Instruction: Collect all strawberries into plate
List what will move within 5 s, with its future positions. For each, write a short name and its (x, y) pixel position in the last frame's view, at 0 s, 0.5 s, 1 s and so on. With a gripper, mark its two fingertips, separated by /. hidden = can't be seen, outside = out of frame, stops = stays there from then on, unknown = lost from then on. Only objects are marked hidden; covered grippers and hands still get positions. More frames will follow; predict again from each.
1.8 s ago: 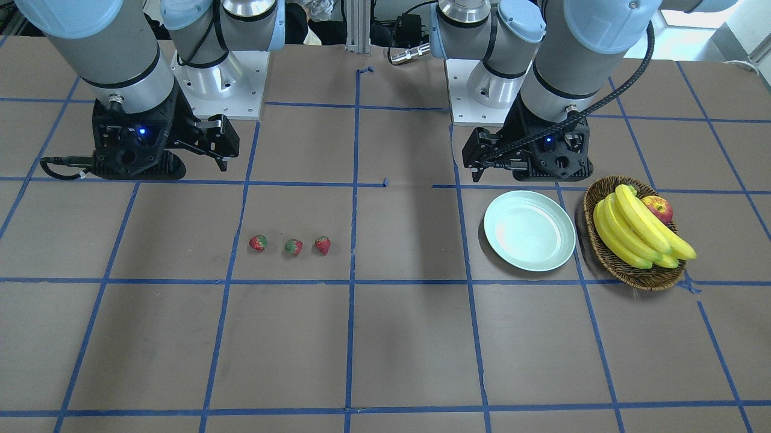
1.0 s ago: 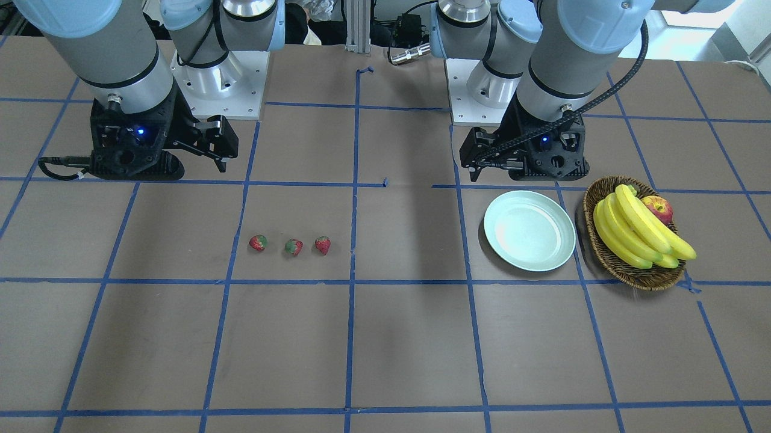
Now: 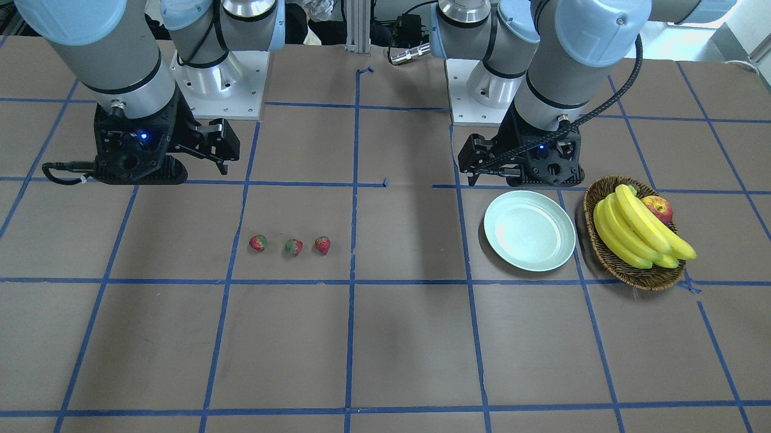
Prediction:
robot's left gripper: (525, 181)/(473, 182) (521, 182)/(469, 183) (518, 182)/(467, 183) (517, 186)/(466, 187) (516, 191)/(466, 193) (515, 191)/(465, 193) (513, 190)/(464, 193) (512, 190)/(463, 193) (512, 190)/(462, 193) (513, 190)/(463, 192) (520, 190)/(470, 192)
robot's right gripper: (224, 170)/(160, 170) (231, 177)/(170, 178) (253, 206)/(198, 209) (277, 216)/(229, 227) (282, 222)/(244, 235) (283, 229)/(247, 245) (282, 236)/(247, 253) (277, 238)/(244, 254) (270, 242)/(250, 251) (261, 248)/(246, 254) (254, 253)/(237, 260)

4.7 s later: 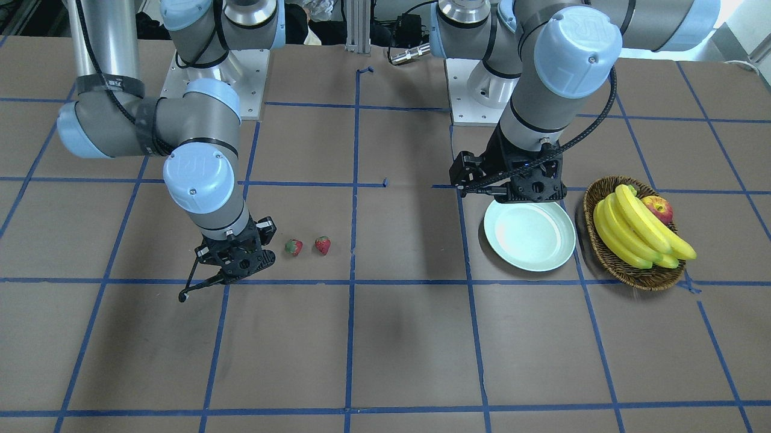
robot's right gripper: (255, 253)/(239, 260) (271, 251)/(254, 257) (337, 233)/(320, 239) (373, 235)/(358, 241) (383, 237)/(369, 243) (384, 237)/(370, 243) (393, 231)/(361, 245) (372, 225)/(330, 241) (316, 236)/(269, 245) (302, 238)/(259, 231) (312, 241)/(273, 228)

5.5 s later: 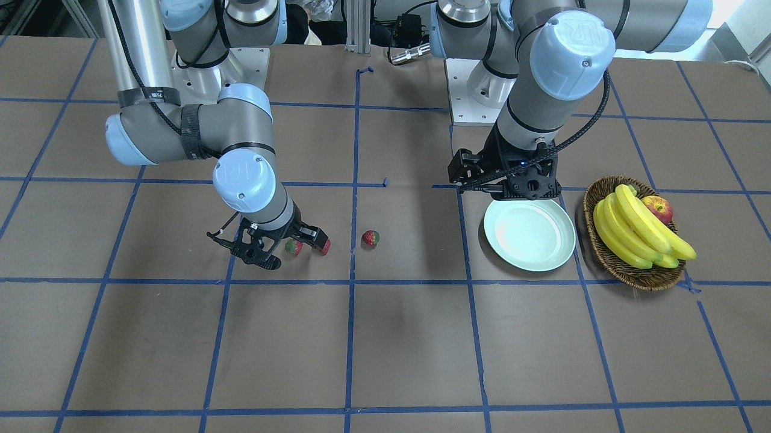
robot's left gripper: (511, 187)/(463, 189) (507, 187)/(459, 188) (504, 186)/(456, 187) (505, 186)/(456, 187) (507, 186)/(458, 187) (513, 188)/(464, 190) (522, 187)/(472, 188) (537, 184)/(487, 186) stops
robot's right gripper: (315, 244)/(278, 228) (310, 243)/(279, 230) (309, 243)/(279, 231) (306, 246)/(282, 235) (295, 248)/(283, 243) (291, 261)/(277, 256) (339, 247)/(324, 244) (389, 226)/(374, 225) (411, 227)/(398, 227) stops

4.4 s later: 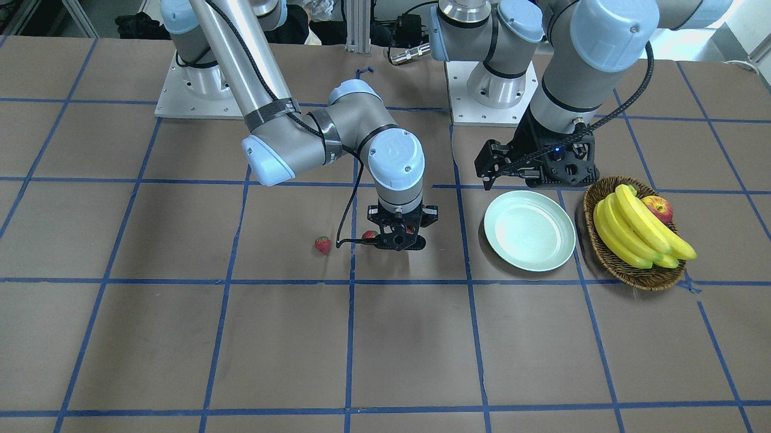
robot's right gripper: (411, 228)/(398, 228) (412, 227)/(397, 226) (421, 223)/(387, 222) (387, 225)/(341, 223) (347, 231)/(302, 235) (333, 230)/(291, 238) (331, 237)/(294, 245) (332, 234)/(295, 242) (329, 236)/(299, 242) (321, 242)/(309, 245) (326, 258)/(313, 261)

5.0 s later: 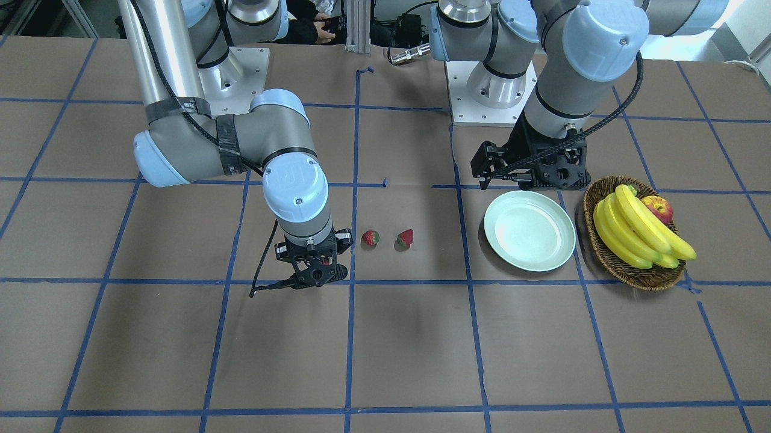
robot's left gripper: (534, 184)/(484, 186) (539, 183)/(490, 185) (559, 180)/(508, 183) (568, 177)/(517, 179) (567, 177)/(516, 178) stops
robot's right gripper: (326, 258)/(313, 260) (351, 252)/(337, 254) (392, 233)/(380, 236) (416, 227)/(404, 230) (432, 225)/(420, 228) (436, 224)/(425, 227) (440, 223)/(429, 226) (445, 221)/(425, 227) (453, 213)/(415, 224) (434, 207)/(391, 218) (376, 216)/(328, 224)

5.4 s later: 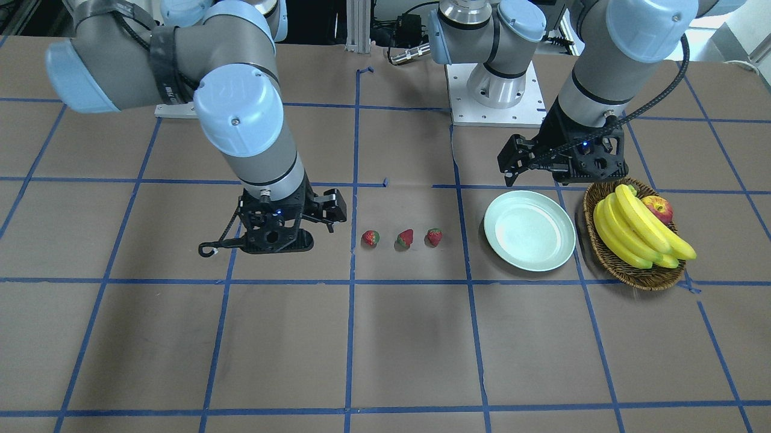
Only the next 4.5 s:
robot's left gripper: (560, 181)/(509, 183) (557, 185)/(508, 188) (549, 186)/(500, 190) (545, 186)/(495, 189) (505, 194)/(456, 193) (477, 217)/(433, 216) (465, 241)/(428, 241) (457, 245)/(425, 245) (449, 243)/(419, 242) (445, 238)/(419, 238)
robot's right gripper: (329, 227)/(277, 231) (264, 213)/(206, 215) (234, 194)/(171, 192) (251, 188)/(192, 187) (255, 197)/(198, 195) (255, 201)/(199, 199) (257, 203)/(202, 200) (258, 207)/(204, 205) (259, 213)/(206, 211) (259, 213)/(206, 211)

